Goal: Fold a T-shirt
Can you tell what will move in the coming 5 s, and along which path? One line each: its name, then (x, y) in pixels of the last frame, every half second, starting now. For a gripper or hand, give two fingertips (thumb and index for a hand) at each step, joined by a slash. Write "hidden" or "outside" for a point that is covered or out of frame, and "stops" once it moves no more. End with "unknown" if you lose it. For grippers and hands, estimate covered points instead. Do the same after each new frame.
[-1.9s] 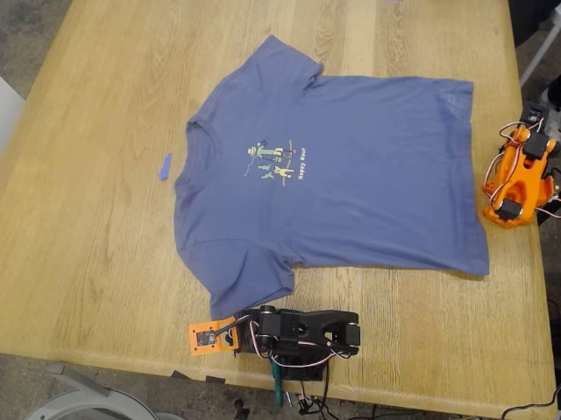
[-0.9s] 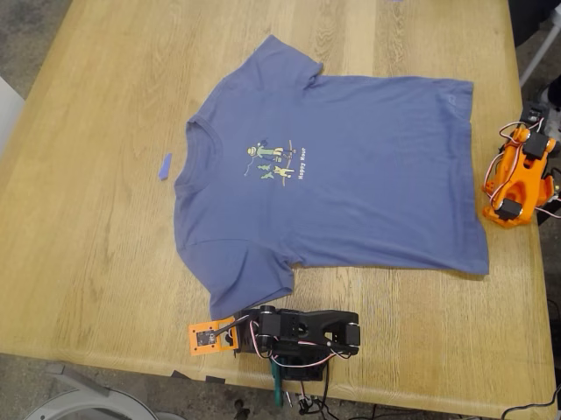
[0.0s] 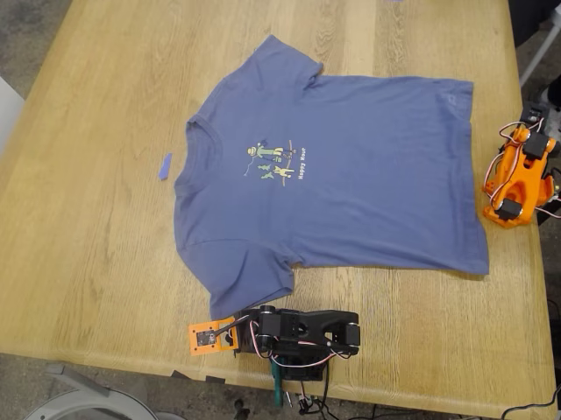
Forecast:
left gripper: (230, 339)/(231, 333) (228, 339)/(231, 331) (216, 345)/(224, 317) (211, 346)/(222, 302) (214, 322)/(232, 278) (212, 271)/(245, 238) (201, 233)/(239, 212) (185, 223)/(222, 204) (175, 223)/(210, 203) (172, 222)/(205, 202) (173, 215)/(203, 198)
right gripper: (517, 132)/(523, 133) (515, 132)/(523, 132) (496, 128)/(517, 123) (475, 122)/(504, 112) (450, 133)/(474, 114) (427, 170)/(429, 145) (396, 186)/(390, 161) (376, 205)/(369, 182) (367, 214)/(360, 192) (364, 214)/(358, 193) (361, 216)/(357, 196)

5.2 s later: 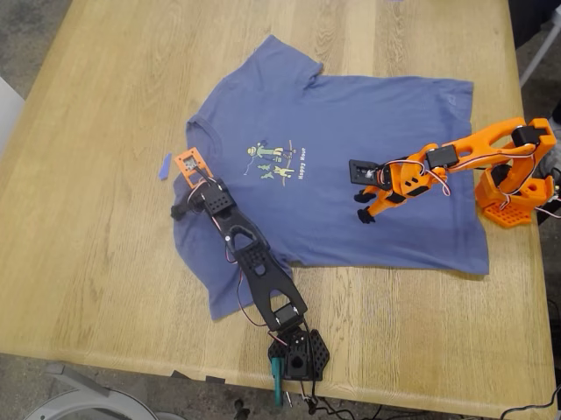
left gripper: (174, 213)/(202, 196) (177, 214)/(201, 198) (181, 215)/(197, 202) (184, 214)/(194, 204) (189, 210)/(196, 203) (194, 206)/(198, 201) (194, 206)/(199, 201) (198, 202)/(203, 198) (204, 197)/(209, 193) (210, 192)/(215, 189) (230, 181)/(235, 178)
right gripper: (360, 217)/(356, 198) (363, 216)/(359, 198) (362, 212)/(359, 195) (360, 210)/(359, 194) (357, 208)/(358, 192) (353, 207)/(357, 190) (350, 212)/(354, 195) (346, 217)/(350, 200) (342, 222)/(346, 204) (340, 221)/(344, 207) (338, 205)/(341, 194)

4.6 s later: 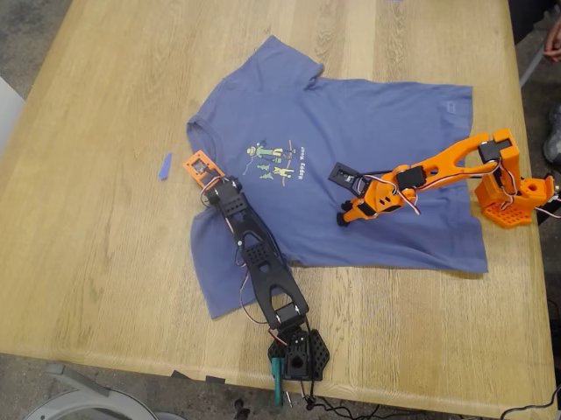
blue T-shirt: (326, 176) (328, 169) (330, 162) (333, 154) (347, 147) (362, 140) (365, 136) stops
left gripper: (211, 192)/(216, 188) (234, 178)/(240, 175) (257, 164)/(263, 162) (282, 152)/(289, 151) (337, 158)/(344, 159) (394, 165)/(400, 167) (411, 178)/(417, 181) (417, 191)/(423, 195) (404, 190)/(409, 193) (400, 188)/(405, 190) (398, 182)/(404, 184)
right gripper: (340, 220)/(344, 207) (338, 201)/(340, 191) (335, 182)/(337, 174) (338, 158)/(339, 152) (366, 130)/(367, 124) (395, 103)/(396, 97) (416, 102)/(417, 97) (434, 108)/(435, 102) stops

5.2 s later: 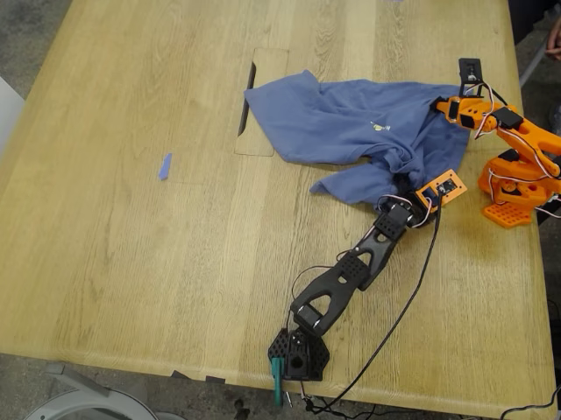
blue T-shirt: (364, 132) (362, 130) (360, 129) (357, 125) (352, 118) (359, 114) (380, 114) (373, 123) (380, 125) (414, 142) (449, 159)
left gripper: (398, 178)/(403, 180) (387, 168)/(393, 170) (380, 165)/(386, 167) (364, 154)/(370, 156) (346, 131)/(353, 132) (343, 105)/(355, 108) (343, 82)/(366, 88) (331, 81)/(360, 89) (331, 94)/(364, 102) (373, 122)/(400, 137) (414, 149)/(436, 171)
right gripper: (433, 108)/(434, 102) (431, 107)/(432, 102) (428, 100)/(429, 95) (423, 89)/(425, 83) (418, 66)/(421, 59) (414, 35)/(419, 28) (421, 8)/(426, 1) (436, 9)/(442, 1) (459, 13)/(466, 4) (488, 26)/(493, 17) (516, 39)/(521, 30)

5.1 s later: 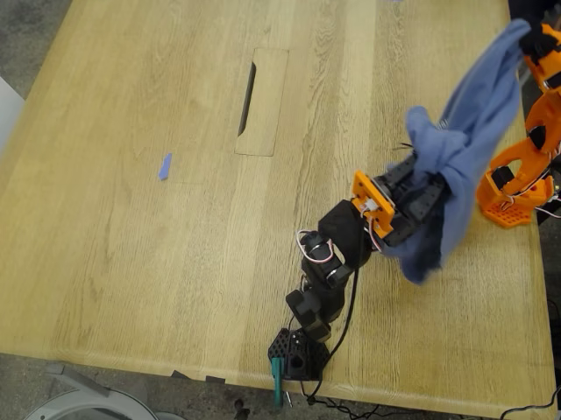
blue T-shirt: (456, 162) (461, 210) (451, 213) (426, 223) (418, 230) (402, 228) (385, 227) (375, 222) (366, 217) (357, 210) (351, 204)
left gripper: (422, 155)/(444, 178) (452, 182)/(475, 218) (444, 192)/(461, 210) (398, 212)/(415, 226) (390, 214)/(404, 227) (357, 200)/(370, 207) (329, 191)/(341, 196) (307, 184)/(318, 188) (289, 174)/(300, 175) (278, 169)/(288, 169) (270, 165)/(280, 165)
right gripper: (522, 42)/(526, 32) (511, 84)/(514, 73) (497, 109)/(500, 99) (479, 128)/(480, 118) (470, 133)/(472, 124) (447, 128)/(449, 118) (405, 126)/(406, 116) (382, 120)/(383, 111) (363, 115)/(364, 107) (350, 113)/(352, 106) (341, 113)/(343, 105)
bystander's hand: outside (550, 46)/(550, 53) (550, 46)/(550, 53) (551, 45)/(550, 52) (550, 46)/(549, 53) (550, 46)/(549, 53) (550, 47)/(549, 54) (551, 48)/(549, 55) (549, 54)/(550, 62) (548, 63)/(554, 73) outside

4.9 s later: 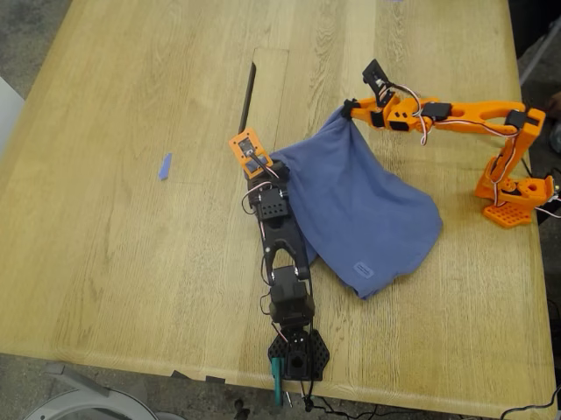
blue T-shirt: (352, 205) (348, 202) (343, 193) (337, 185) (332, 176) (324, 180) (316, 184) (315, 183) (317, 182) (324, 182) (333, 182)
left gripper: (272, 165)/(281, 165) (264, 166)/(273, 166) (259, 159)/(269, 159) (254, 152)/(264, 151) (250, 144)/(259, 144) (237, 150)/(246, 147) (224, 156)/(233, 151) (231, 157)/(239, 153) (248, 152)/(257, 148) (279, 148)/(288, 147) (314, 148)/(323, 149)
right gripper: (343, 112)/(345, 104) (334, 115)/(336, 108) (329, 106)/(331, 99) (325, 97)/(327, 90) (320, 88)/(323, 81) (336, 78)/(339, 71) (352, 68)/(355, 61) (347, 76)/(350, 69) (333, 86)/(335, 80) (321, 95)/(323, 88) (316, 100)/(318, 94)

